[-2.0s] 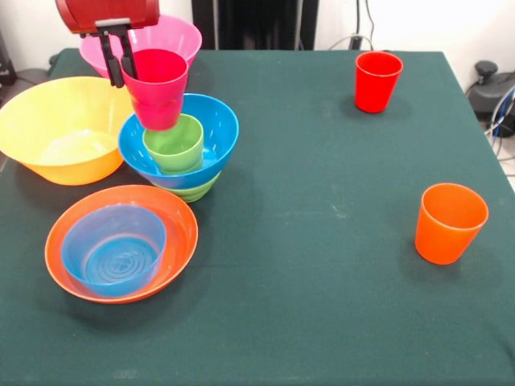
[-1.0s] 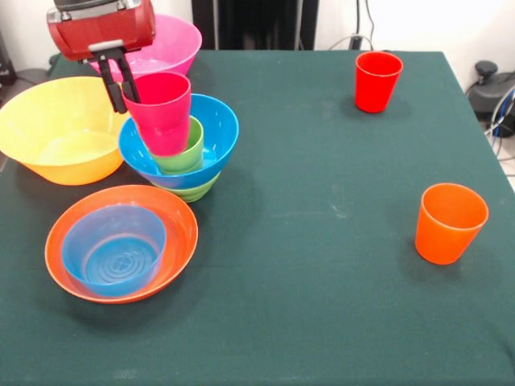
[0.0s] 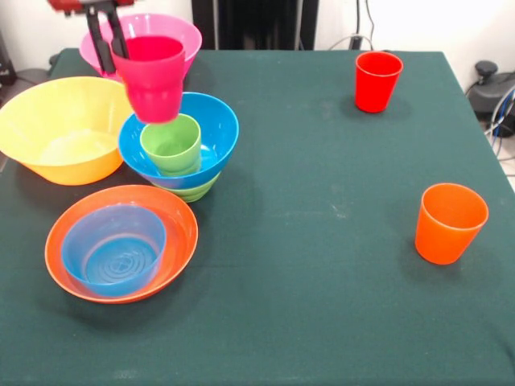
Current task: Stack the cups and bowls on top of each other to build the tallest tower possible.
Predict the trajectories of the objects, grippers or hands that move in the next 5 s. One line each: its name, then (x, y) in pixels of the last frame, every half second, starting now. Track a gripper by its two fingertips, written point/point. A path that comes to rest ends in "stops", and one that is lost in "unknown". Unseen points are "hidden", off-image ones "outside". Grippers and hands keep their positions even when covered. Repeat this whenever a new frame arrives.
pink cup: (150, 78) (163, 57) (173, 64) (164, 77) (165, 86) (167, 90) (167, 92) (168, 97) (171, 101) (177, 104) (186, 113)
green cup: (171, 145) (171, 145) (171, 145) (171, 145) (171, 145) (171, 145) (171, 145) (170, 145) (170, 145) (172, 144) (181, 140)
gripper: (122, 72)/(122, 72) (133, 44)/(133, 44) (144, 53)/(144, 53) (137, 67)/(137, 67) (141, 80)/(141, 80) (142, 83)/(142, 83) (143, 85)/(143, 85) (143, 91)/(143, 91) (145, 93)/(145, 93) (152, 96)/(152, 96) (164, 102)/(160, 103)

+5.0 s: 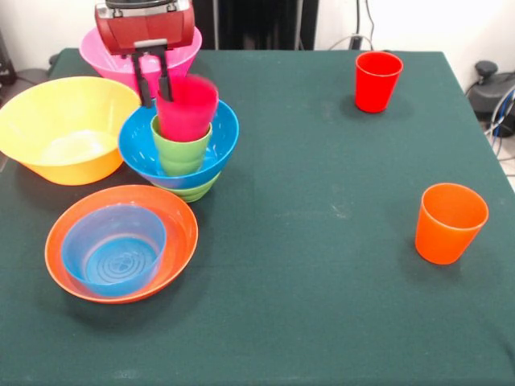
pink cup: (186, 113) (165, 136) (163, 139) (167, 134) stops
green cup: (181, 140) (169, 145) (167, 148) (170, 144) stops
gripper: (164, 102)/(160, 103) (178, 100)/(144, 105) (176, 99)/(142, 104) (204, 100)/(171, 105) (252, 99)/(218, 104) (271, 94)/(236, 99) (300, 90)/(265, 94) (348, 115)/(310, 121) (372, 139)/(334, 146) (431, 186)/(391, 195) (457, 212)/(419, 222)

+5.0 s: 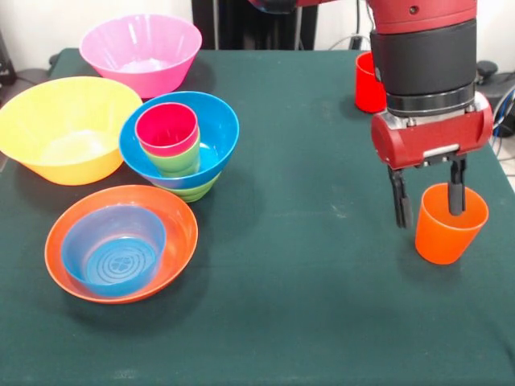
gripper: (457, 212)/(419, 221) (433, 226)/(394, 234) (416, 235)/(375, 242) (417, 240)/(377, 247) (423, 244)/(384, 251) (423, 247)/(385, 254) (433, 237)/(395, 245) (442, 222)/(402, 231) (449, 222)/(409, 232) (452, 226)/(412, 235) (452, 224)/(415, 233)

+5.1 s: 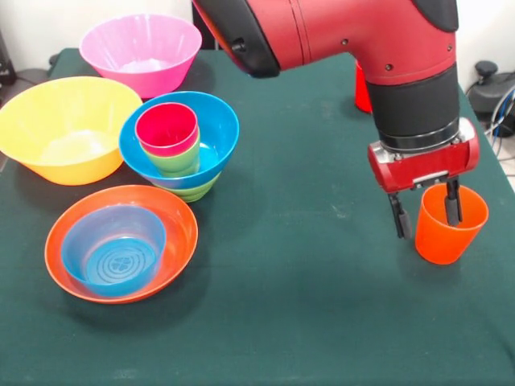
orange cup: (449, 223) (449, 223) (452, 221) (456, 216) (459, 212) (459, 212) (459, 212) (452, 213) (446, 211) (436, 209) (378, 208)
gripper: (455, 223)/(418, 233) (468, 218)/(433, 228) (472, 215)/(437, 225) (472, 208)/(438, 218) (466, 197)/(433, 207) (447, 210)/(415, 219) (441, 223)/(411, 232) (431, 231)/(428, 232) (446, 228)/(416, 237) (407, 205)/(375, 213) (352, 197)/(317, 203)

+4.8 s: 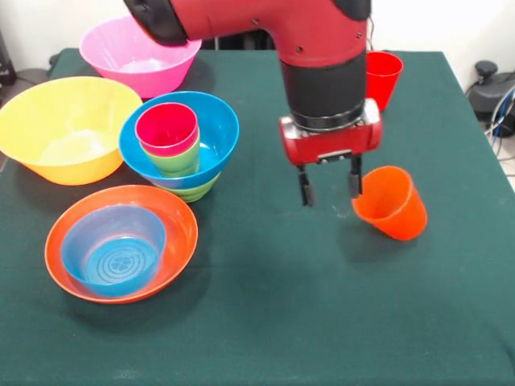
orange cup: (389, 203) (353, 222) (350, 225) (340, 225) (334, 217) (334, 216) (334, 217) (335, 219) (336, 223) (347, 220) (357, 218)
gripper: (356, 196)/(322, 202) (397, 198)/(364, 205) (446, 195)/(415, 204) (426, 199)/(396, 207) (419, 197)/(389, 205) (410, 199)/(378, 207) (371, 210)/(337, 215) (322, 212)/(287, 216) (322, 218)/(287, 222) (330, 224)/(297, 228) (325, 228)/(294, 233)

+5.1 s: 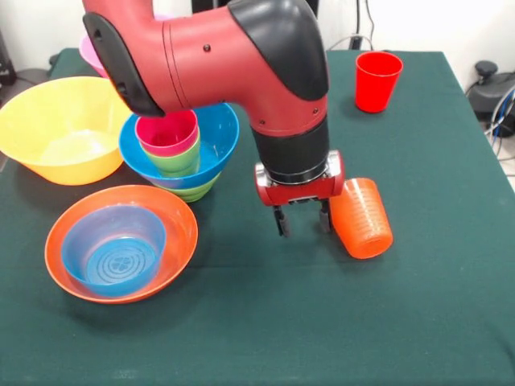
orange cup: (359, 217) (370, 216) (372, 216) (358, 217) (336, 222) (313, 229) (303, 232) (311, 229) (323, 225) (330, 223) (328, 224)
gripper: (325, 229)/(294, 233) (336, 230)/(306, 235) (339, 221)/(309, 227) (347, 181)/(315, 188) (359, 156)/(328, 164) (362, 126)/(333, 134) (360, 81)/(333, 90) (372, 65)/(347, 74) (392, 66)/(369, 75) (385, 67)/(363, 76) (373, 68)/(352, 76)

